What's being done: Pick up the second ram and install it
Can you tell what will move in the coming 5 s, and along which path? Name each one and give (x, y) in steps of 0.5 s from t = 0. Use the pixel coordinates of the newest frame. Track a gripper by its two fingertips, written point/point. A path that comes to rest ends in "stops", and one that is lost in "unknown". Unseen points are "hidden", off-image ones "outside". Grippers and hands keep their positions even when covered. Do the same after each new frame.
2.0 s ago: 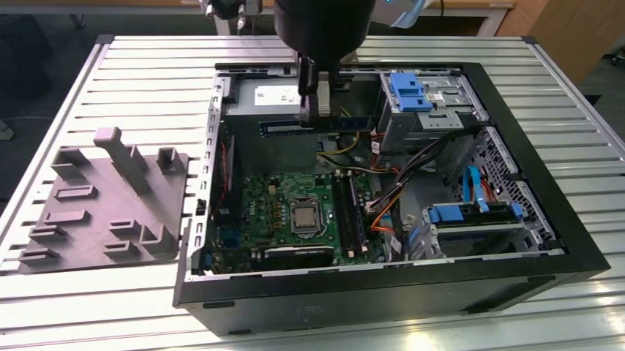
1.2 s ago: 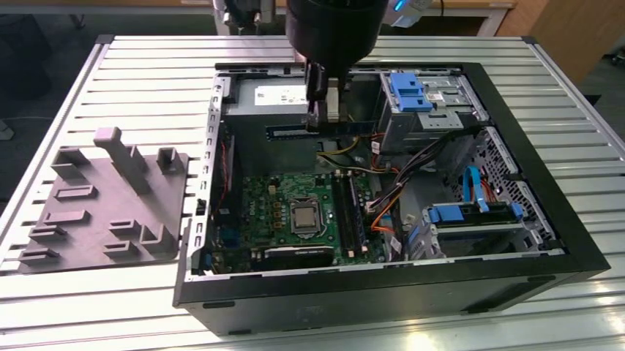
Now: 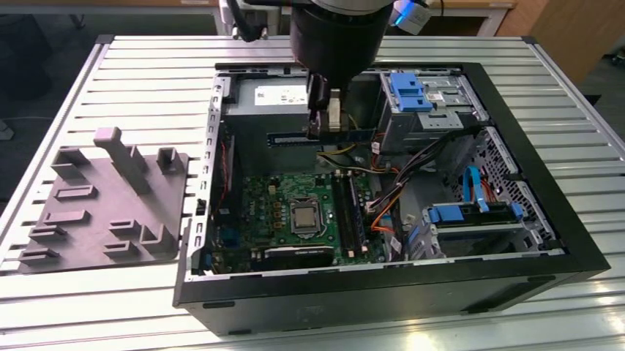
blue RAM stick: (321, 137) (321, 140) (321, 143) (321, 145) (321, 146) (321, 147) (321, 148) (321, 149) (321, 151) stops
gripper: (315, 132)/(315, 133) (315, 135)/(315, 136) (315, 137)/(315, 138) (315, 139)/(315, 140) (315, 140)/(315, 141) (316, 141)/(316, 142) (316, 142)/(316, 143) (316, 144)/(316, 145) (316, 146)/(316, 147) stops

